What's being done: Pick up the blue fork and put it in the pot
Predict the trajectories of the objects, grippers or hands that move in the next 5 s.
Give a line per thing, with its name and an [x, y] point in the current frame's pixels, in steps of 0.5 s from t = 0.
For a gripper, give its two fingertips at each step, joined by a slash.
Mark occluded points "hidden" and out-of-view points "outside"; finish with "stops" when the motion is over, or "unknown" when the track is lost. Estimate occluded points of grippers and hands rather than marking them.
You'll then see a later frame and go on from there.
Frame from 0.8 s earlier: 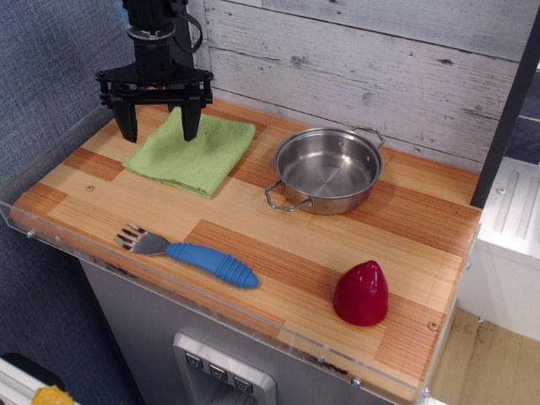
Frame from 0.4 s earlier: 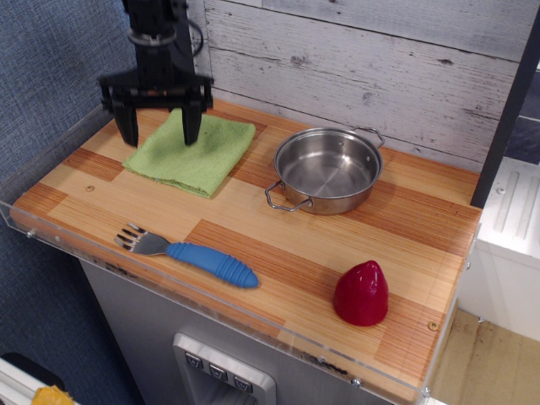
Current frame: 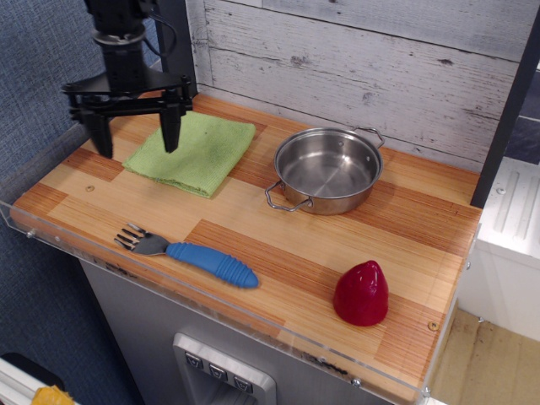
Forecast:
fork with blue handle: [191, 256] [191, 256] [191, 256] [191, 256] [191, 256] [207, 248] [206, 250] [215, 224] [251, 178] [311, 163] [354, 165]
black robot gripper: [107, 158]/[170, 153] [140, 203]/[197, 182] [172, 248]/[224, 212] [190, 271]/[231, 229] [199, 282]/[234, 241] [211, 275]/[233, 247] [209, 275]/[228, 250] [218, 248]/[237, 222] [251, 203]/[271, 177] [308, 186]/[328, 160] [353, 186]/[375, 162]

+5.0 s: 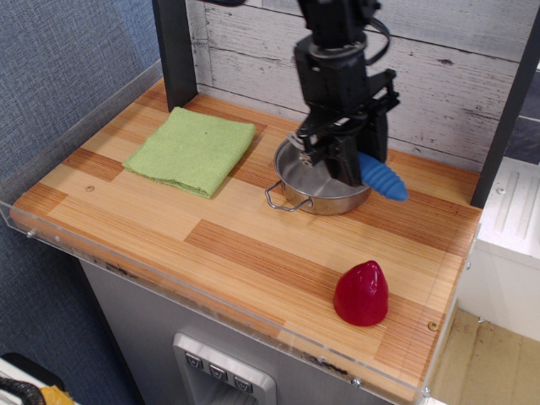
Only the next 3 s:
fork with blue handle: [354, 165] [363, 170] [360, 174] [356, 182] stops
black robot gripper: [353, 186]/[375, 162] [363, 191]/[385, 168] [360, 194]/[382, 173] [348, 194]/[382, 170] [315, 191]/[364, 173] [278, 188]/[339, 180] [241, 184]/[315, 187]

